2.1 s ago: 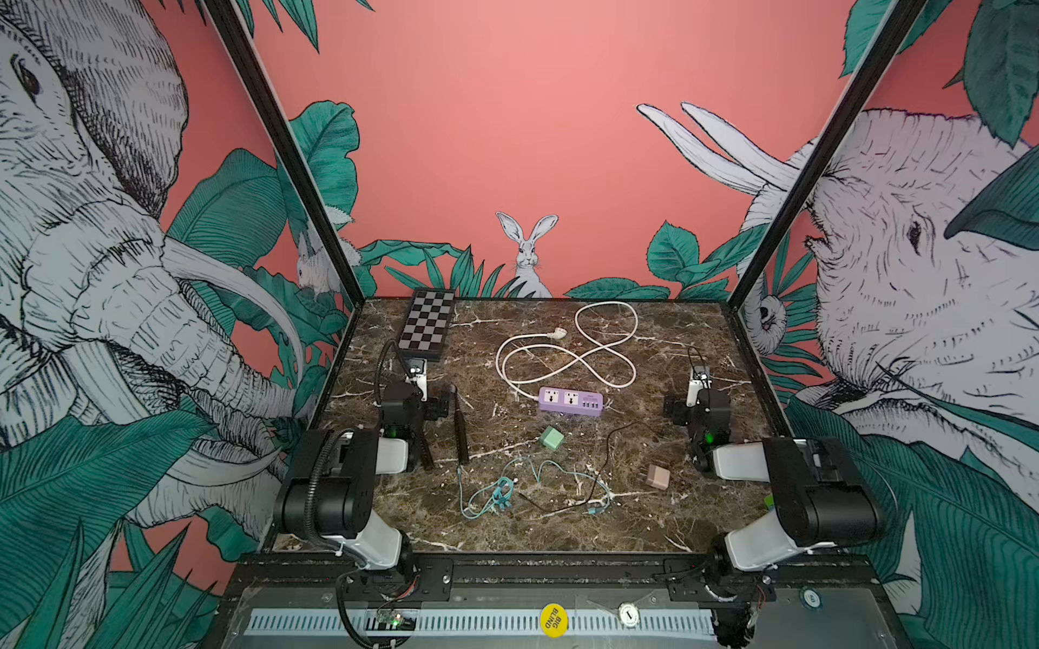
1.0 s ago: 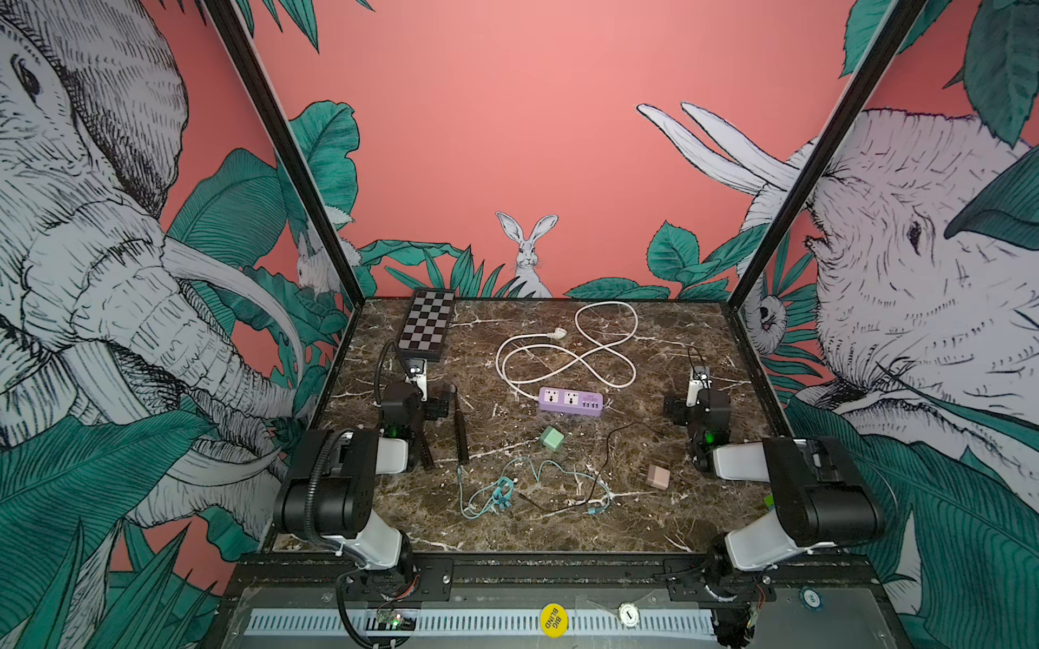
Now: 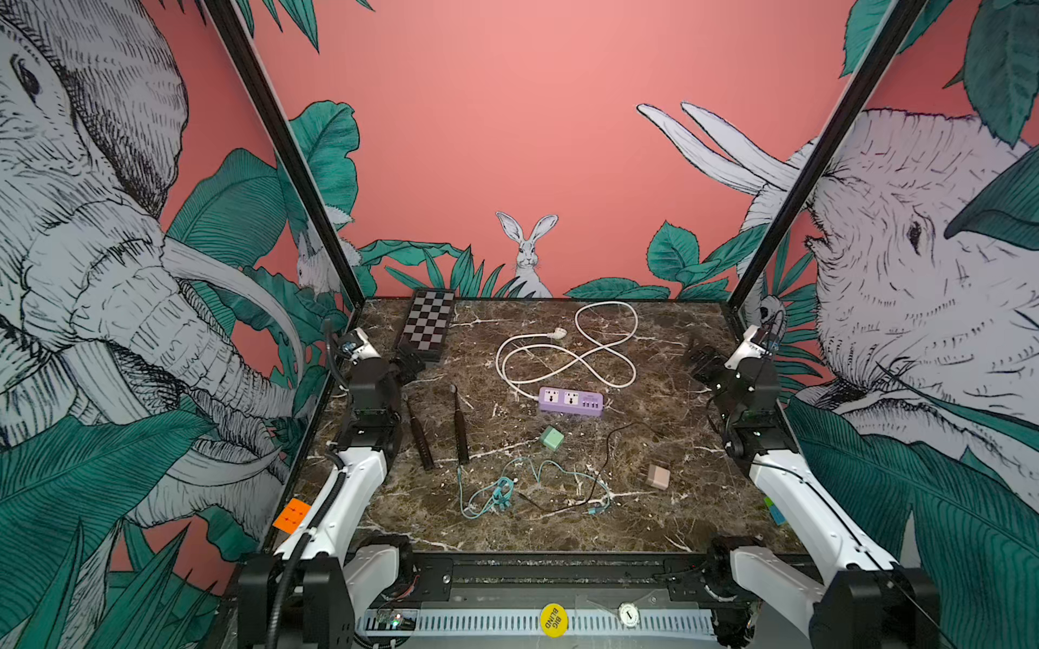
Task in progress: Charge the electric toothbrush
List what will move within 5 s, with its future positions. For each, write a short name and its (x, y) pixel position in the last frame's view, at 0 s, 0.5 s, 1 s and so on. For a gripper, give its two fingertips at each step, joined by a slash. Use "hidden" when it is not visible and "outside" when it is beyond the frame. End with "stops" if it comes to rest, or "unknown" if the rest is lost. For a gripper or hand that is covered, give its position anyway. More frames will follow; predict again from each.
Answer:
robot's left gripper: (369, 360)/(406, 340) (442, 391)/(469, 361) (508, 420)/(538, 394) (537, 433)/(564, 412) (540, 443)/(564, 426) (541, 448)/(561, 434) (544, 447)/(560, 435) (542, 443)/(555, 434) (500, 393)/(514, 384) (424, 382)/(440, 372) (413, 392)/(430, 382)
robot's right gripper: (692, 334)/(724, 352) (654, 383)/(689, 398) (646, 406)/(683, 415) (638, 412)/(675, 417) (636, 414)/(673, 417) (636, 414)/(673, 418) (635, 418)/(672, 421) (634, 419)/(671, 422) (604, 435)/(638, 426) (541, 474)/(564, 447) (553, 461)/(576, 443)

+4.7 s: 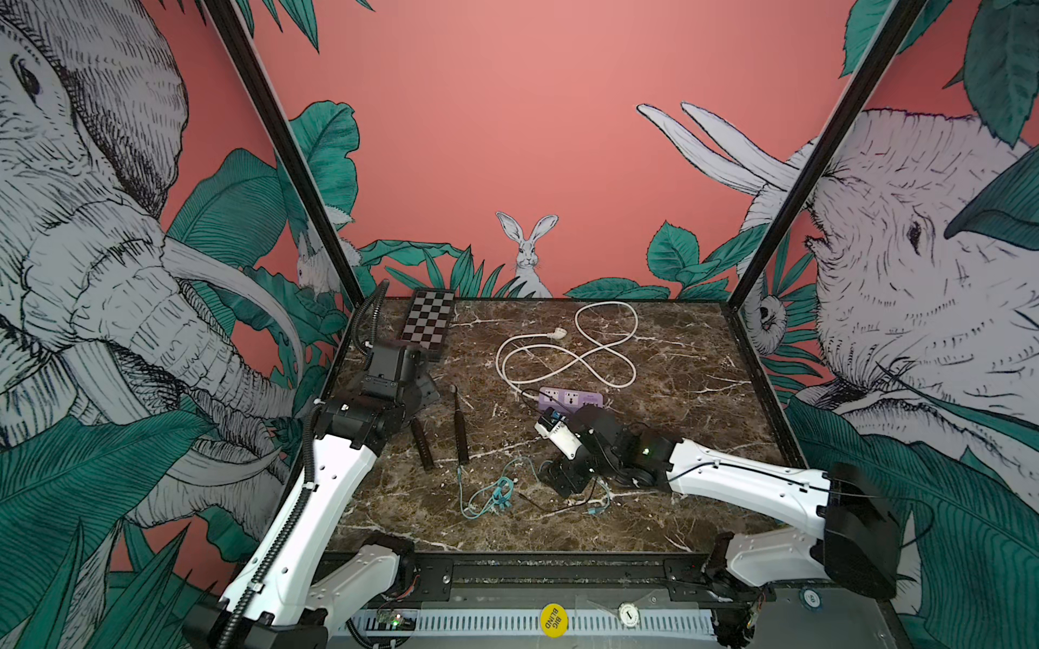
robot's left gripper: (411, 393)/(427, 382) (422, 390)/(438, 381) (433, 393)/(448, 383) (434, 395)/(448, 385) stops
robot's right gripper: (539, 476)/(560, 451) (568, 473)/(591, 458) (578, 507)/(596, 488) (588, 517)/(602, 501) (589, 519)/(599, 508) (584, 525)/(591, 516) (572, 517)/(576, 513) (575, 522)/(586, 508) (582, 523)/(591, 512) (582, 521)/(586, 516) (574, 515)/(574, 515)

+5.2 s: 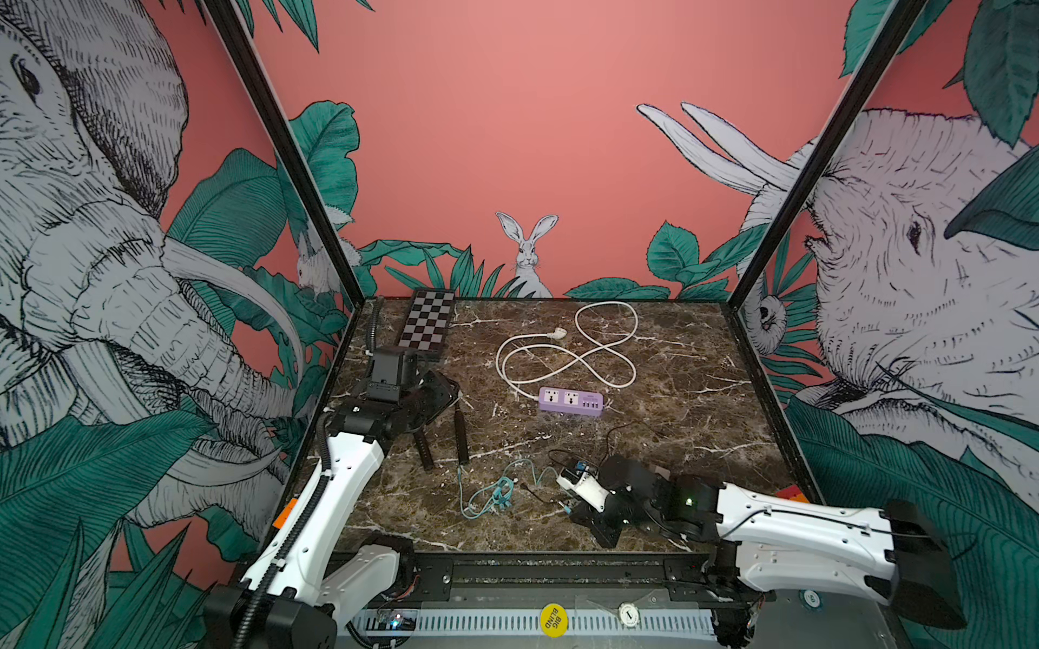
green USB charger cube: hidden (471, 398) (482, 394) (493, 396) (495, 396) (495, 396) (495, 399) (497, 402) (495, 404) stops
teal charging cable: (511, 490) (507, 488) (507, 487) (505, 485) (532, 466) (555, 466) stops
robot's left gripper: (445, 398)/(457, 386) (467, 398)/(476, 385) (479, 395)/(486, 382) (491, 397)/(499, 385) (493, 395)/(501, 383) (493, 395)/(501, 383) (494, 398)/(502, 385) (495, 403)/(503, 390) (494, 403)/(501, 390) (491, 405)/(499, 392) (491, 412)/(500, 399)
robot's right gripper: (571, 519)/(571, 519) (559, 502)/(559, 502) (566, 497)/(566, 497) (560, 491)/(560, 491) (609, 378)/(610, 378) (553, 422)/(553, 422) (528, 435)/(528, 434) (522, 420)/(522, 419) (518, 425)/(518, 425) (512, 430)/(512, 430) (519, 433)/(519, 433)

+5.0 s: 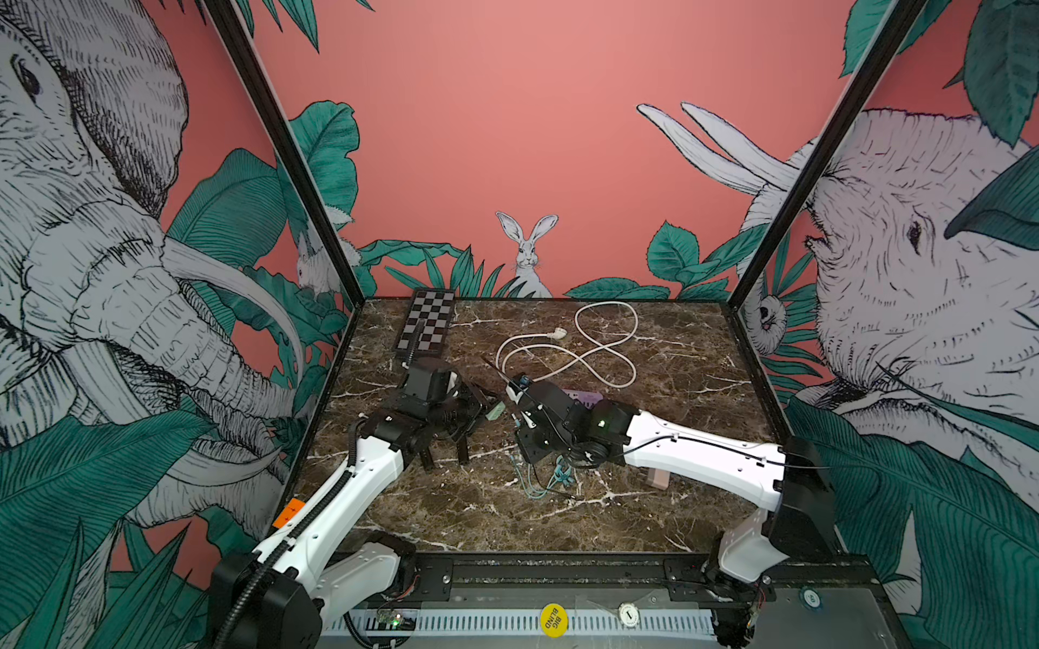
green USB charger cube: (495, 412) (494, 418) (493, 421) (492, 423) (491, 425) (490, 426) (489, 436) (494, 450) (503, 439) (510, 438) (519, 441)
robot's left gripper: (491, 412)/(500, 399) (491, 419)/(501, 406) (490, 422)/(501, 409) (488, 422)/(499, 410) (491, 422)/(502, 410) (488, 424)/(500, 412) (477, 445)/(490, 433) (491, 451)/(504, 440) (499, 438)/(509, 427) (507, 438)/(516, 427) (516, 441)/(526, 430)
robot's right gripper: (519, 433)/(519, 433) (510, 435)/(510, 435) (508, 437)/(508, 437) (508, 438)/(508, 438) (512, 435)/(512, 435) (520, 437)/(520, 437) (529, 469)/(529, 469) (522, 479)/(522, 479) (517, 479)/(517, 479) (512, 474)/(512, 474) (516, 467)/(516, 467)

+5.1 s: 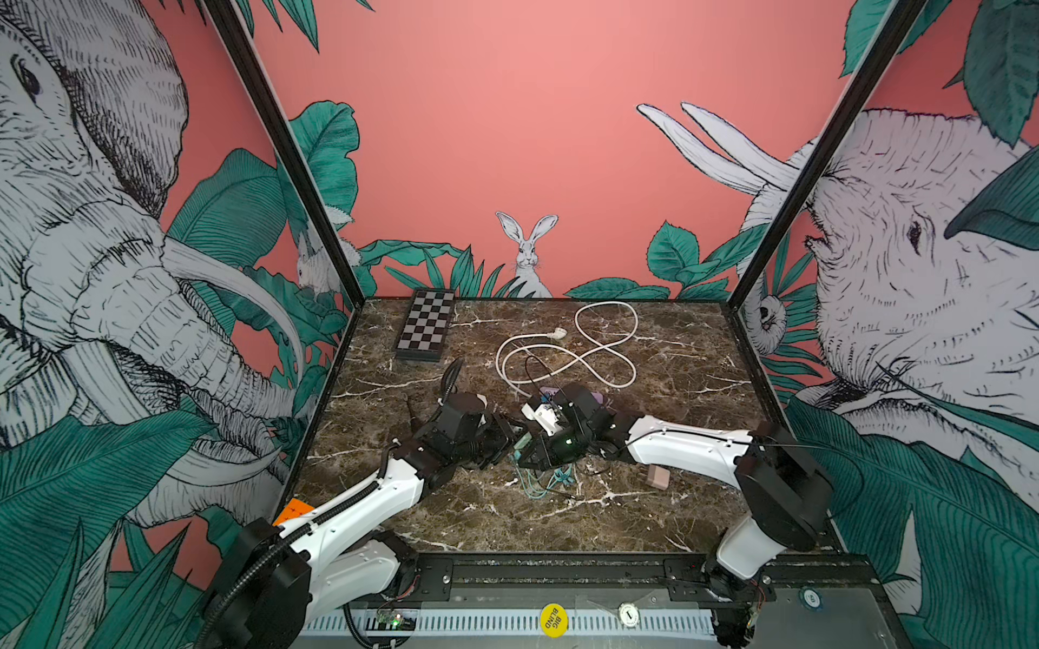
green USB charger cube: (521, 441) (519, 441) (513, 440) (513, 443) (515, 447) (517, 450) (508, 458) (492, 474) stops
robot's left gripper: (517, 439)/(526, 428) (516, 441)/(525, 429) (507, 440)/(517, 428) (511, 440)/(520, 428) (512, 446)/(522, 435) (515, 447)/(525, 435) (502, 454)/(513, 442) (482, 480)/(495, 468) (471, 487)/(501, 463) (505, 443)/(529, 415) (540, 440)/(549, 426)
robot's right gripper: (520, 464)/(520, 464) (524, 455)/(524, 455) (518, 472)/(518, 472) (510, 474)/(510, 474) (514, 461)/(514, 461) (522, 454)/(522, 454) (536, 469)/(537, 469) (544, 478)/(544, 478) (543, 481)/(543, 481) (548, 474)/(548, 474) (547, 467)/(547, 467)

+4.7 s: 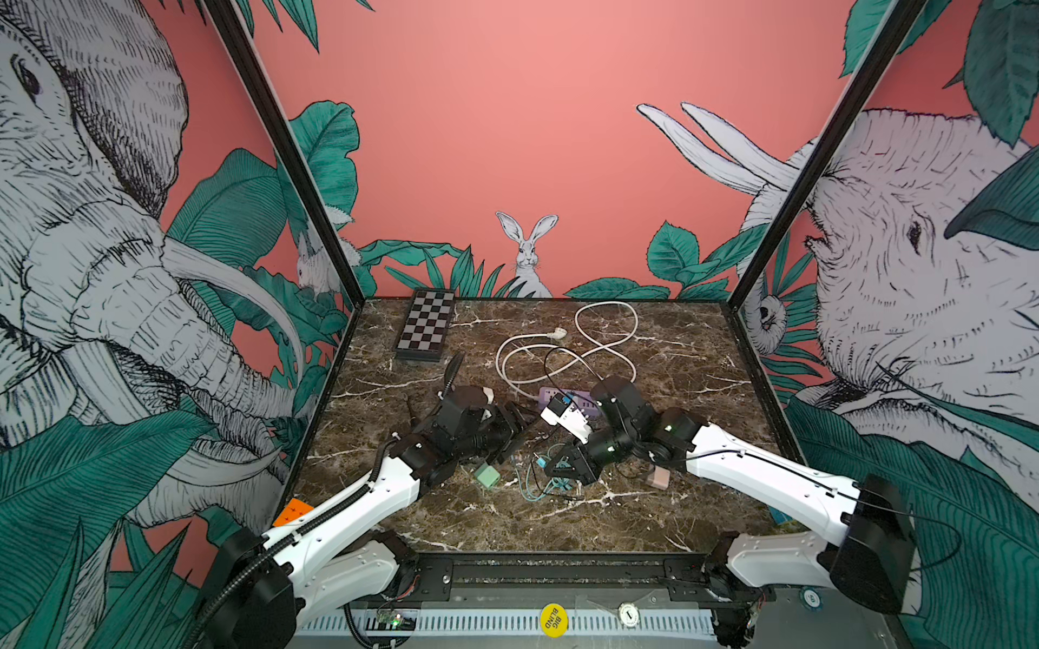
robot's left gripper: (525, 438)/(540, 417) (541, 441)/(548, 431) (542, 441)/(547, 435) (544, 442)/(546, 439) (542, 440)/(544, 437) (536, 434)/(538, 430) stops
robot's right gripper: (546, 472)/(546, 472) (548, 461)/(548, 461) (547, 460)/(547, 459) (544, 459)/(544, 458) (547, 457)/(562, 444) (556, 457)/(567, 440) (541, 443)/(549, 428) (534, 442)/(539, 434) (529, 446)/(533, 438) stops

